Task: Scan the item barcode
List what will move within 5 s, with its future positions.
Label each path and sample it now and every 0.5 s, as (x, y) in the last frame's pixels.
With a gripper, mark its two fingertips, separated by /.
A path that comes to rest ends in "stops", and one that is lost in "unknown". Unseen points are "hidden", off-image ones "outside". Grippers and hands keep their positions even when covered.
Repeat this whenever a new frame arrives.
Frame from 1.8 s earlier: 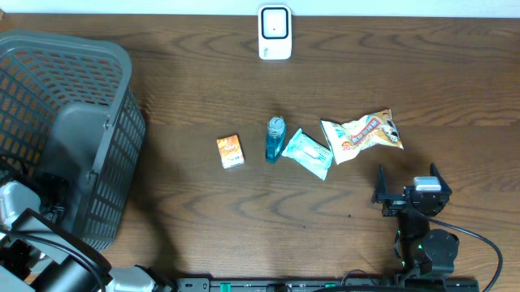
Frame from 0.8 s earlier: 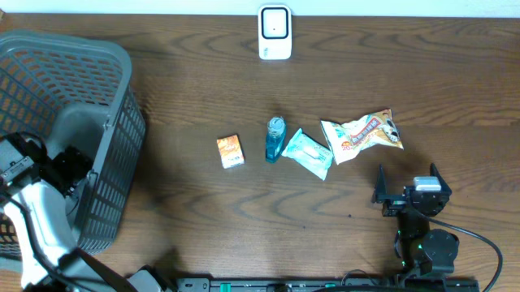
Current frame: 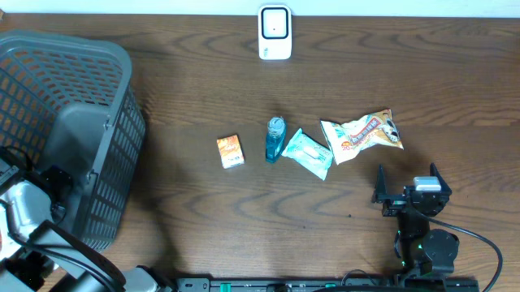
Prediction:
dark green box with white circle: hidden hidden hidden hidden hidden (23, 86) hidden hidden hidden (267, 191) (267, 191)
robot's left gripper: (34, 219)/(62, 186) (38, 212)/(68, 182) (35, 207)/(65, 178) (43, 199)/(61, 182) (25, 184)/(41, 164) (31, 93)/(50, 80) (196, 133)/(214, 130) (231, 185)/(255, 183) (254, 193)/(283, 191) (249, 162)/(290, 163) (153, 23)/(217, 23)

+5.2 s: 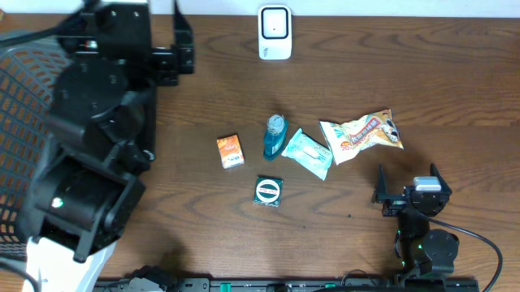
robot's left gripper: (93, 2)/(169, 6) outside/(92, 45) outside/(48, 135) outside outside outside outside/(65, 279) (107, 171)/(156, 169) (145, 171)/(184, 170) (150, 171)/(188, 170) (131, 159)/(175, 159)
robot's right gripper: (381, 165)/(428, 164) (381, 165)/(428, 164) (381, 165)/(428, 164) (381, 165)/(428, 164) (381, 165)/(428, 164) (381, 165)/(428, 164) (381, 165)/(429, 164) (380, 165)/(427, 165) (380, 164)/(424, 166) (370, 166)/(410, 164) (362, 169)/(400, 164)

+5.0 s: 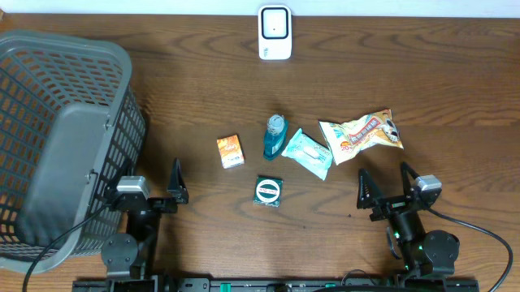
robot's left gripper: (131, 159)/(175, 159) (135, 169)/(176, 166) stops
robot's right gripper: (362, 169)/(400, 164) (355, 172)/(382, 164) (335, 195)/(354, 177) (358, 161)/(390, 159) (307, 143)/(340, 120) (287, 121)/(298, 73) (291, 142)/(279, 100) (282, 149)/(268, 113) (274, 139)/(265, 114) (270, 130)/(269, 112) (260, 129)/(271, 106)

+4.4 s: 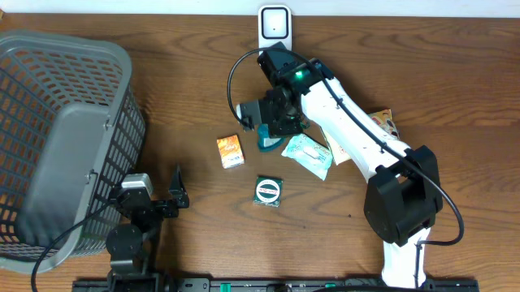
blue mouthwash bottle: (271, 131) (270, 129) (268, 127) (267, 126) (267, 126) (267, 126) (266, 124) (265, 124) (266, 128) (273, 153) hidden
robot's right gripper: (274, 134)/(271, 115) (262, 127)/(269, 109) (248, 108)/(276, 78) (293, 102)/(335, 72) (281, 125)/(317, 101) (255, 130)/(279, 102) (247, 129)/(269, 100) (250, 122)/(260, 109) (255, 119)/(260, 112) (272, 133)/(277, 127) (268, 161)/(270, 155)

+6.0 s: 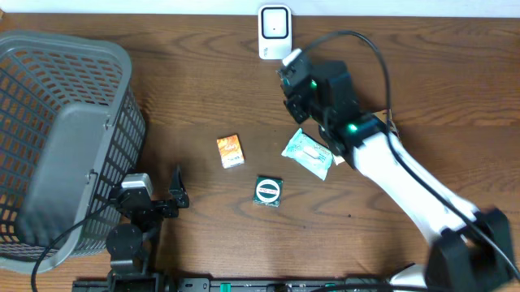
blue mouthwash bottle: hidden hidden (291, 19) (329, 27) (383, 39) hidden hidden hidden hidden hidden hidden
robot's right gripper: (285, 83)/(294, 76) (279, 19)/(287, 12) (270, 10)/(277, 3) (291, 26)/(296, 18) (453, 31)/(464, 27) outside (518, 107)/outside (489, 9)/outside (392, 80)/(426, 112) (348, 127)/(377, 151) (356, 147)/(356, 147)

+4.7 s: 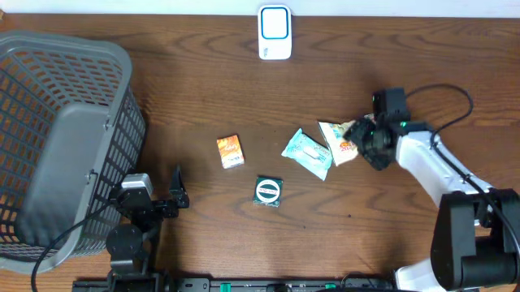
yellow and white snack bag: (361, 135) (364, 144) (344, 180) (316, 225) (316, 225) (316, 225) (316, 225) (316, 225) (316, 227) (314, 236) (314, 233)
robot's right gripper: (349, 136)/(368, 154) (358, 158)/(358, 158) (345, 166)/(345, 166) (328, 162)/(331, 169) (326, 153)/(342, 152) (343, 95)/(383, 46) (278, 123)/(291, 79) (317, 210)/(303, 164) (313, 229)/(300, 188) (325, 238)/(314, 197) (337, 258)/(326, 213)

